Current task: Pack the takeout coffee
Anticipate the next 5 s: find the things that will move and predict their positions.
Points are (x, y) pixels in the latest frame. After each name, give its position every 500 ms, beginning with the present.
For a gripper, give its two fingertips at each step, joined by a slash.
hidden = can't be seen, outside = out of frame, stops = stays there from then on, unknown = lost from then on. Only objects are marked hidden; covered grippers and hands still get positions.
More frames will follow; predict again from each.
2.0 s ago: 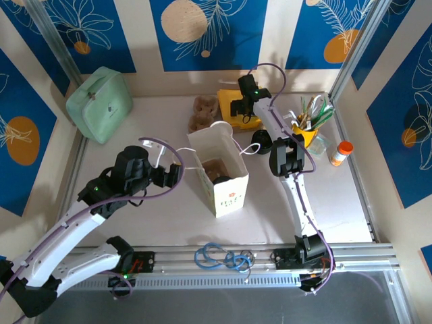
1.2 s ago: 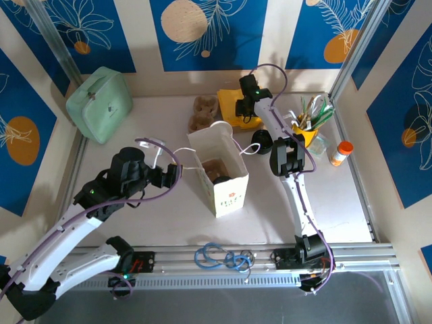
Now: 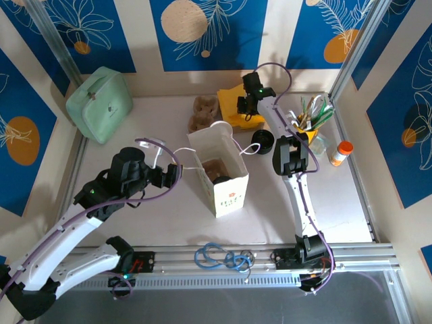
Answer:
yellow napkin: (242, 105) (246, 96) (251, 84) (247, 79) (227, 109) (219, 124) (214, 135) (210, 146) (213, 154) (217, 160) (218, 163)
robot's left gripper: (155, 155)/(179, 164) (155, 155)/(179, 164) (154, 155)/(178, 164) (154, 147)/(179, 155) (152, 149)/(177, 157) (152, 154)/(177, 161) (153, 155)/(178, 162) stops
robot's right gripper: (242, 110)/(248, 110) (244, 105)/(246, 105) (250, 90)/(251, 90) (252, 85)/(252, 85) (233, 118)/(233, 118) (220, 142)/(220, 142) (216, 150)/(216, 150) (219, 157)/(219, 157) (220, 163)/(220, 163) (221, 170)/(221, 170) (221, 172)/(221, 172)

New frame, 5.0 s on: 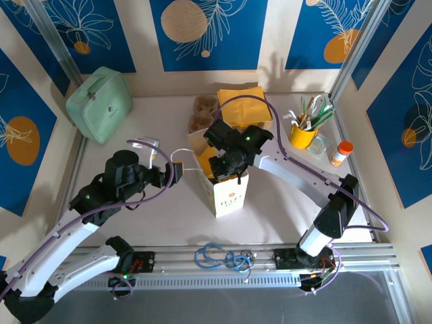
yellow napkin: (218, 163) (220, 167) (221, 168) (221, 171) stops
robot's right gripper: (221, 172)/(221, 172) (215, 166)/(221, 164) (214, 164)/(221, 162) (209, 168)/(216, 166) (210, 169)/(217, 167) (209, 137)/(221, 133) (237, 101)/(253, 97) (242, 99)/(257, 98) (237, 106)/(255, 105) (239, 107)/(258, 107) (239, 111)/(257, 111)

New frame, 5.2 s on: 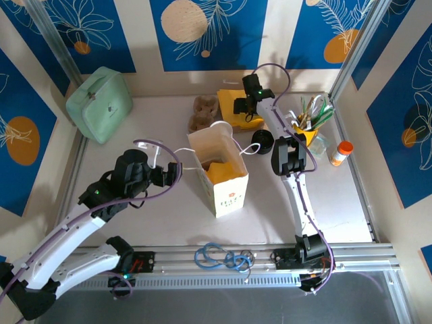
yellow napkin: (243, 107) (243, 107) (243, 106) (243, 105) (245, 102) (248, 92) (253, 76) (250, 82) (236, 111) (223, 133) (215, 148)
robot's right gripper: (239, 110)/(257, 111) (244, 110)/(255, 111) (244, 110)/(250, 111) (243, 110)/(246, 110) (244, 103)/(246, 103) (247, 96)/(248, 96) (257, 79)/(258, 79) (257, 84)/(258, 84) (244, 112)/(245, 112) (233, 137)/(233, 137) (223, 148)/(224, 148)

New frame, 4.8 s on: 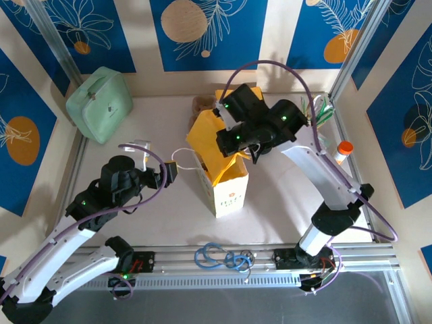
yellow napkin: (215, 145) (215, 152) (216, 156) (217, 159) (219, 162) (220, 164) stops
robot's left gripper: (148, 158)/(173, 162) (148, 158)/(173, 162) (148, 158)/(174, 163) (148, 159)/(174, 163) (149, 161)/(175, 165) (149, 161)/(174, 165) (149, 161)/(174, 165) (145, 156)/(171, 160) (115, 147)/(146, 148) (108, 153)/(137, 152) (103, 167)/(130, 164)
robot's right gripper: (223, 144)/(223, 144) (222, 151)/(222, 151) (219, 156)/(219, 156) (221, 164)/(222, 164) (218, 166)/(224, 163) (213, 158)/(222, 154) (213, 153)/(225, 147) (228, 143)/(243, 138) (268, 142)/(292, 141) (288, 149)/(314, 155) (290, 158)/(313, 165)

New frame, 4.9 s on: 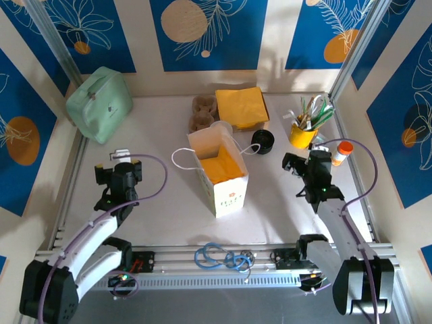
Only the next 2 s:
robot's left gripper: (102, 166)/(129, 162) (113, 169)/(137, 166) (125, 159)/(149, 159) (126, 154)/(150, 154) (126, 155)/(150, 155)
robot's right gripper: (291, 157)/(315, 164) (278, 156)/(301, 158) (273, 149)/(295, 148) stops

